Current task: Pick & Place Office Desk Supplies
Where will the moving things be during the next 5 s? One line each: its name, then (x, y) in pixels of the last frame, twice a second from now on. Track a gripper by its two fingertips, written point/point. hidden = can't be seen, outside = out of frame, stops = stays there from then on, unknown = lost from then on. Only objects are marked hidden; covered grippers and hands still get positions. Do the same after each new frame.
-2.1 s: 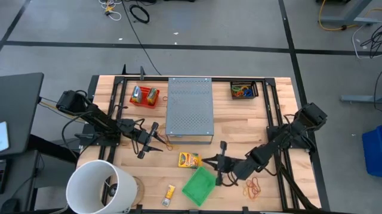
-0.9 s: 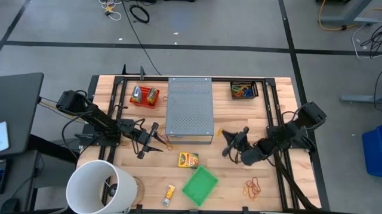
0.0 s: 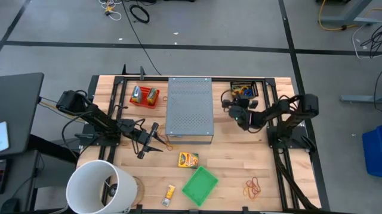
robot's left gripper: (166, 145)/(163, 152) (166, 145)/(163, 152) (166, 145)/(163, 152) (166, 145)/(163, 152) (168, 138)/(166, 145) (165, 149)/(162, 155) (164, 147)/(161, 153) (169, 154)/(166, 160) (173, 151)/(170, 157) (173, 156)/(170, 162) (169, 157)/(165, 163)
robot's right gripper: (237, 92)/(237, 92) (238, 88)/(238, 89) (231, 86)/(239, 86) (219, 88)/(225, 86) (208, 122)/(212, 116) (207, 152)/(209, 144) (207, 152)/(210, 144) (208, 152)/(211, 145) (215, 150)/(219, 143) (220, 156)/(224, 149) (223, 158)/(227, 151)

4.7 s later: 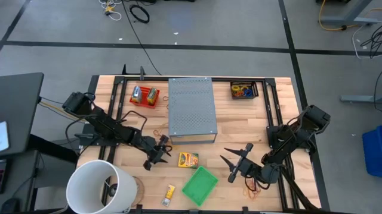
robot's left gripper: (171, 157)/(168, 162) (168, 159)/(164, 164) (171, 163)/(167, 168) (180, 157)/(177, 164) (181, 150)/(180, 158) (183, 153)/(180, 159) (187, 149)/(183, 155) (176, 168)/(171, 172) (178, 154)/(174, 160) (181, 156)/(175, 161) (186, 160)/(181, 162)

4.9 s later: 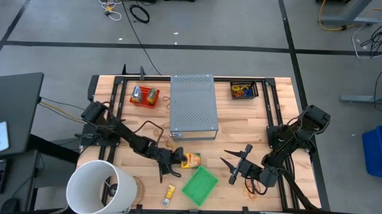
yellow crayon box: (191, 160) (192, 159) (192, 159) (191, 161) (193, 153) (192, 143) (182, 121) (171, 105) (160, 91) (148, 86) (143, 89)
robot's left gripper: (186, 159)/(181, 161) (184, 160)/(184, 161) (184, 160)/(183, 160) (184, 165)/(184, 165) (186, 155)/(186, 155) (184, 145)/(184, 145) (176, 125)/(176, 125) (167, 108)/(167, 108) (159, 94)/(159, 94) (149, 88)/(149, 88) (147, 92)/(147, 92)

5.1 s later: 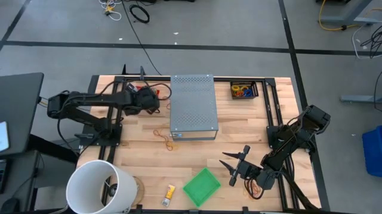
robot's left gripper: (145, 93)/(145, 93) (147, 96)/(147, 96) (145, 92)/(145, 92) (147, 87)/(151, 90) (170, 106)/(171, 110) (166, 143)/(165, 147) (169, 161)/(168, 166) (171, 173)/(170, 181) (175, 182)/(174, 192) (173, 198)/(169, 208) (169, 202)/(169, 202)

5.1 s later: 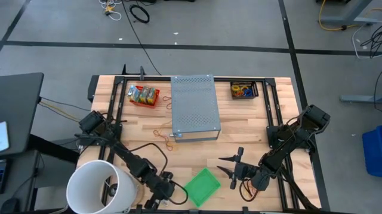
yellow glue tube: (168, 196) (171, 195) (172, 194) hidden hidden hidden hidden hidden (159, 174) hidden hidden
robot's left gripper: (168, 200)/(168, 200) (166, 181)/(166, 181) (175, 191)/(174, 191) (174, 202)/(174, 202) (172, 196)/(172, 196) (168, 180)/(168, 180) (171, 169)/(171, 169) (164, 176)/(160, 179) (168, 174)/(159, 178) (168, 173)/(159, 174) (167, 173)/(164, 174)

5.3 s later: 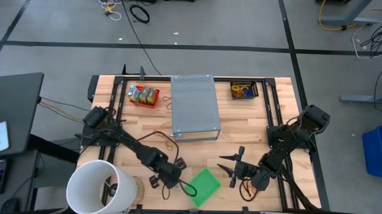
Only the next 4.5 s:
yellow glue tube: hidden (187, 188) (180, 166) (173, 142) (165, 116) (159, 101) (157, 96) (155, 94) stops
robot's left gripper: (176, 178)/(174, 180) (193, 187)/(191, 190) (192, 159)/(191, 162) (177, 138)/(177, 141) (167, 110)/(168, 112) (159, 100)/(161, 101) (158, 97)/(160, 98) (156, 95)/(157, 96) stops

